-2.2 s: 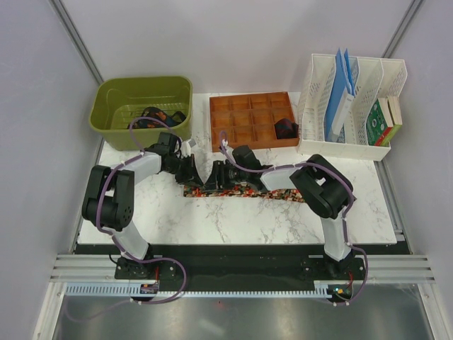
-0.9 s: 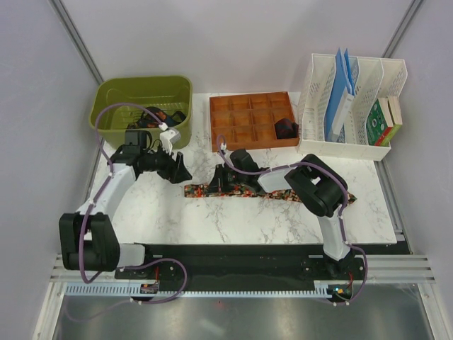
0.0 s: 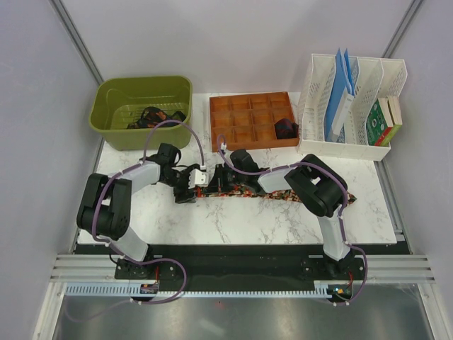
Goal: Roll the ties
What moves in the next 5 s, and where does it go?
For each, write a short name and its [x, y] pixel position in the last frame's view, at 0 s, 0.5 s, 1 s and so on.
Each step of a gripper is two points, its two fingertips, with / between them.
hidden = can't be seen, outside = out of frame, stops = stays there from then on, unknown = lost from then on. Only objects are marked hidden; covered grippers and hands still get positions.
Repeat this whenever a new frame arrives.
robot's left gripper: [197, 183]/[195, 201] [197, 186]/[196, 192] [198, 180]/[196, 192] [200, 180]/[197, 190] [199, 184]/[198, 190] [198, 185]/[197, 190] [198, 185]/[197, 190] [188, 169]/[191, 182] [180, 181]/[189, 184] [184, 189]/[189, 189] [186, 187]/[189, 187]

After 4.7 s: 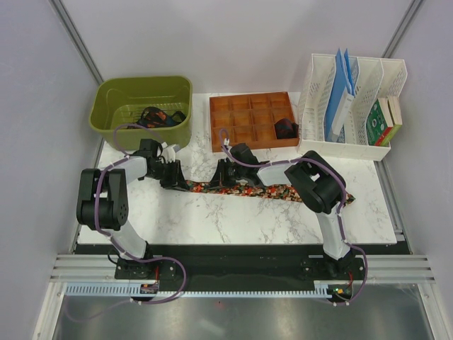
robot's left gripper: [186, 189]/[189, 188] [184, 187]/[190, 186] [187, 184]/[189, 184] [199, 184]/[199, 184] [203, 187]/[203, 187] [204, 186]/[204, 186] [204, 186]/[204, 186] [204, 186]/[205, 186] [189, 184]/[194, 182] [193, 188]/[196, 186] [201, 185]/[201, 185]

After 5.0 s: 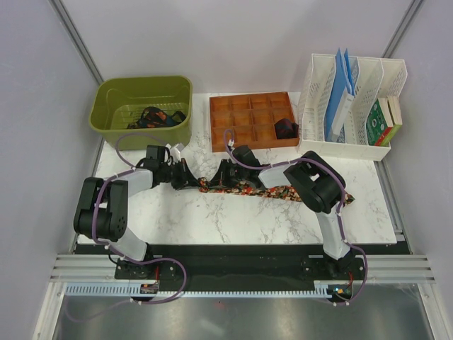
robot's left gripper: [201, 185]/[201, 185] [210, 184]/[210, 184] [210, 186]/[210, 186] [210, 186]/[210, 186] [209, 188]/[209, 188] [204, 186]/[210, 187] [196, 174]/[200, 193] [201, 181]/[201, 200] [208, 179]/[208, 194] [206, 186]/[206, 194] [201, 185]/[202, 199]
robot's right gripper: [209, 187]/[209, 187] [211, 186]/[211, 186] [213, 187]/[219, 188] [215, 187]/[221, 189] [211, 185]/[218, 188] [216, 188]/[216, 188] [213, 190]/[213, 190] stops

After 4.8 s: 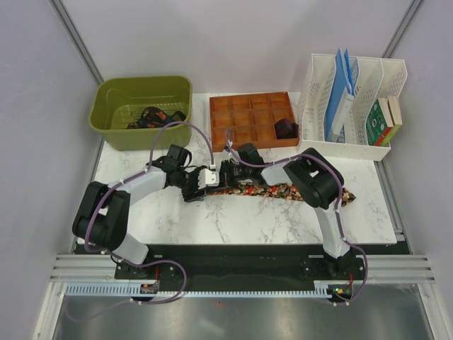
robot's left gripper: [203, 185]/[203, 199] [202, 186]/[202, 192] [210, 181]/[211, 187] [213, 183]/[213, 188] [216, 182]/[216, 186] [216, 182]/[216, 186] [215, 181]/[215, 186] [207, 177]/[209, 189] [208, 177]/[208, 193] [209, 181]/[209, 188] [216, 182]/[216, 188]
robot's right gripper: [211, 189]/[211, 189] [212, 189]/[212, 189] [213, 187]/[213, 187] [213, 187]/[213, 187] [217, 182]/[221, 184] [215, 180]/[221, 184] [217, 183]/[217, 183] [216, 184]/[216, 184] [217, 184]/[217, 184] stops

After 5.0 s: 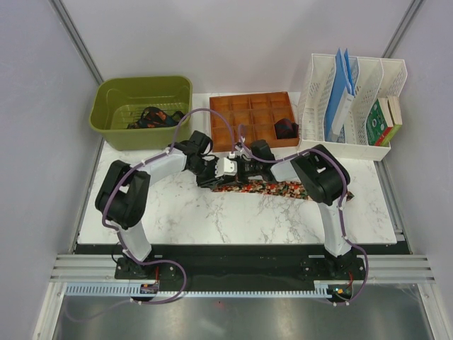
robot's left gripper: [216, 182]/[216, 188] [219, 183]/[219, 189] [221, 184]/[221, 189] [221, 185]/[221, 189] [221, 185]/[221, 189] [222, 186]/[222, 191] [217, 186]/[216, 199] [217, 184]/[217, 195] [225, 182]/[225, 188] [229, 184]/[230, 190] [227, 185]/[228, 191]
robot's right gripper: [220, 185]/[220, 185] [222, 185]/[223, 185] [225, 181]/[232, 185] [224, 180]/[231, 186] [224, 181]/[229, 185] [228, 187]/[228, 187] [231, 190]/[231, 190] [232, 190]/[232, 190] [231, 189]/[231, 189] [230, 189]/[231, 190] [238, 184]/[242, 187]

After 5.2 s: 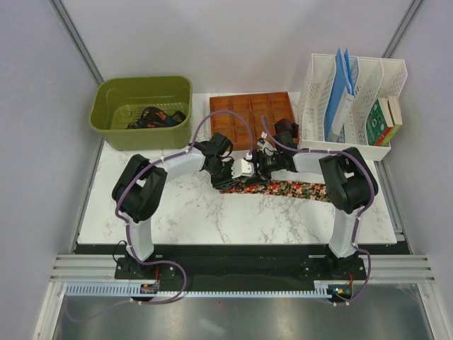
robot's left gripper: [227, 186]/[228, 191] [227, 186]/[228, 190] [224, 183]/[225, 193] [223, 179]/[223, 194] [232, 177]/[232, 195] [234, 184]/[234, 191] [234, 184]/[234, 190] [234, 184]/[234, 191] [225, 179]/[224, 193] [218, 177]/[218, 193] [221, 182]/[221, 192]
robot's right gripper: [239, 179]/[245, 184] [232, 180]/[239, 185] [238, 185]/[238, 185] [238, 185]/[238, 185] [238, 184]/[238, 184] [237, 185]/[237, 185] [236, 182]/[241, 186] [240, 185]/[240, 186] [237, 187]/[237, 187] stops

